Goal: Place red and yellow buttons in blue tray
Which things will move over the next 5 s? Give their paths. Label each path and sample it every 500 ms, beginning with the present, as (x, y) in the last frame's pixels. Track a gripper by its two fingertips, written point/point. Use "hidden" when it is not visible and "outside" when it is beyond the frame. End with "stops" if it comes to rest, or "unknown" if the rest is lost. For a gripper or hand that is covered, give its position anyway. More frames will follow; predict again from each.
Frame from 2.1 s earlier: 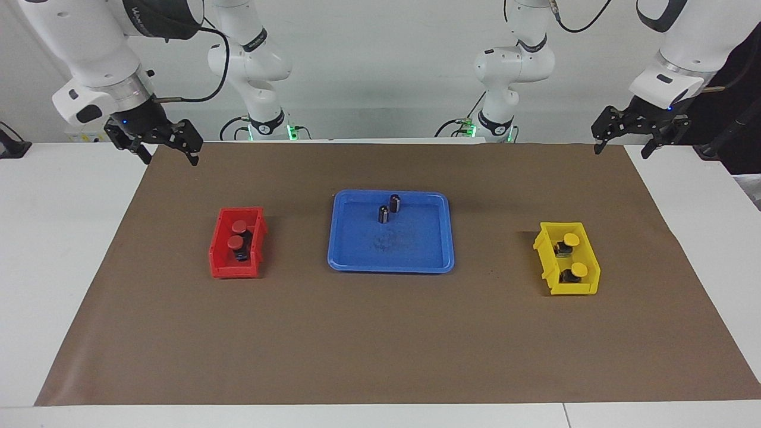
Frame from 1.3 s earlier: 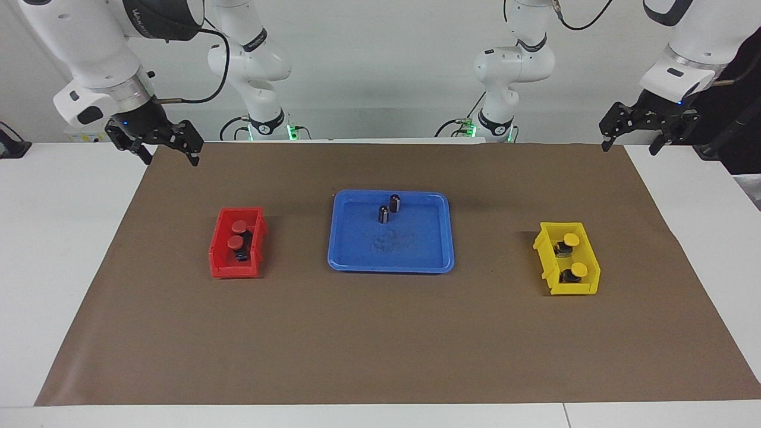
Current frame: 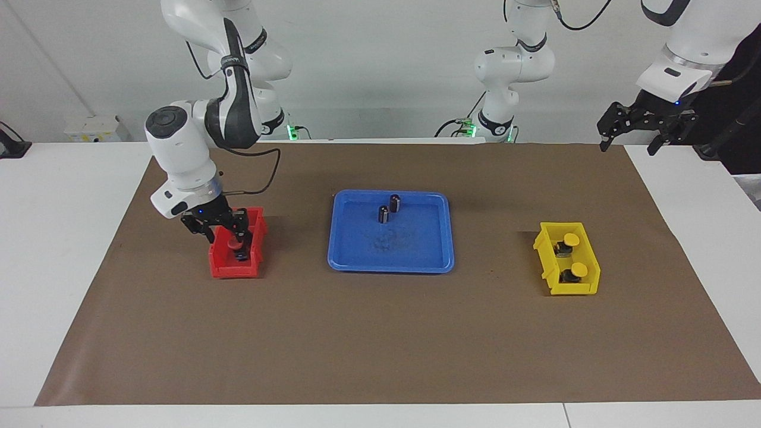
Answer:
red push button: (238, 247) (238, 247) (238, 247) (238, 247) (231, 242) (228, 234) (353, 237) (382, 244) stops
yellow push button: (573, 273) (573, 273) (573, 273) (573, 273) (573, 273) (573, 273) (573, 273) (573, 273) (574, 274) (562, 254) (488, 232)
robot's left gripper: (607, 148)/(651, 151) (605, 148)/(649, 151) (593, 166)/(636, 170) (585, 193)/(626, 197) (578, 231)/(617, 235) (574, 257)/(608, 258) (570, 268)/(597, 266) (568, 271)/(593, 269) (573, 274)/(588, 273) (584, 243)/(599, 243) (462, 229)/(477, 228)
robot's right gripper: (212, 240)/(239, 240) (217, 243)/(240, 243) (222, 250)/(244, 249) (224, 248)/(245, 248) (228, 248)/(241, 248) (215, 234)/(230, 233) (352, 239)/(366, 239) (374, 244)/(387, 245) (370, 243)/(394, 246) (291, 247)/(329, 254) (217, 227)/(253, 228)

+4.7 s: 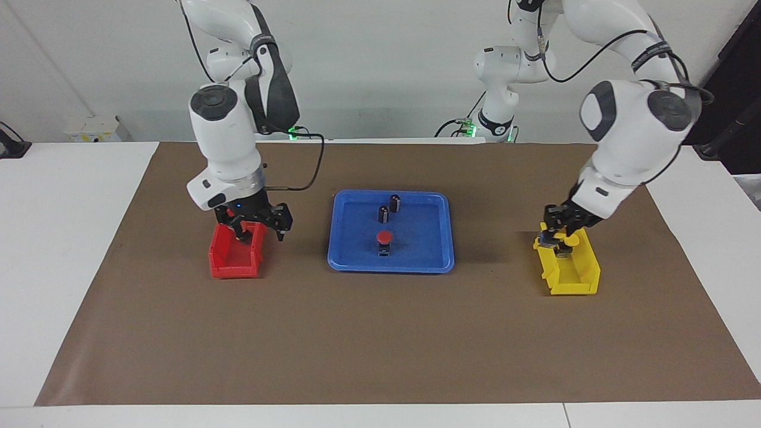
red push button: (241, 232) (241, 232) (241, 232) (241, 232) (238, 227) (289, 227) (341, 239) stops
yellow push button: (553, 239) (438, 227) (422, 236) (410, 242) stops
robot's left gripper: (550, 235)/(565, 234) (430, 228)/(445, 227) (405, 244)/(419, 243) (401, 244)/(422, 242) (412, 240)/(436, 237) (506, 235)/(543, 233) (574, 241)/(605, 237) (565, 238)/(589, 236) (561, 241)/(583, 239) stops
robot's right gripper: (241, 235)/(279, 239) (215, 228)/(248, 229) (221, 226)/(247, 227) (227, 228)/(248, 228) (227, 226)/(242, 225) (279, 222)/(296, 221) (342, 237)/(357, 237) (333, 237)/(356, 238) (274, 227)/(311, 234) (176, 179)/(219, 184) (146, 153)/(189, 158)

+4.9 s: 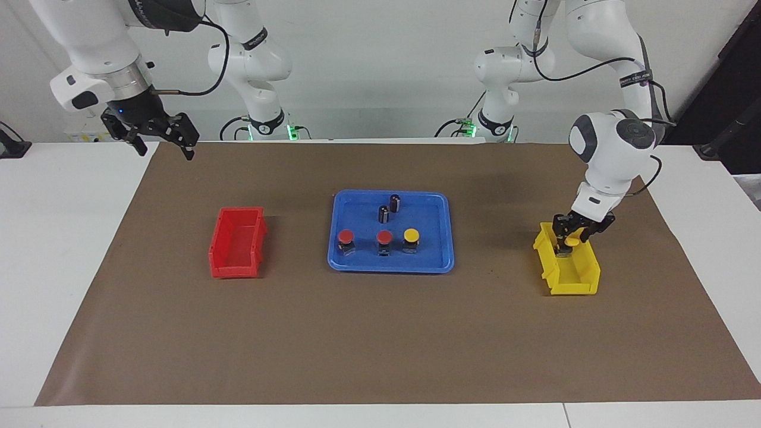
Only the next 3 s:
yellow push button: (566, 244) (565, 243) (514, 214) (450, 228) (440, 233) stops
robot's left gripper: (561, 243)/(583, 241) (566, 241)/(581, 239) (507, 209)/(524, 208) (444, 228)/(459, 226) (431, 233)/(446, 231) (431, 237)/(445, 236) (435, 224)/(468, 221)

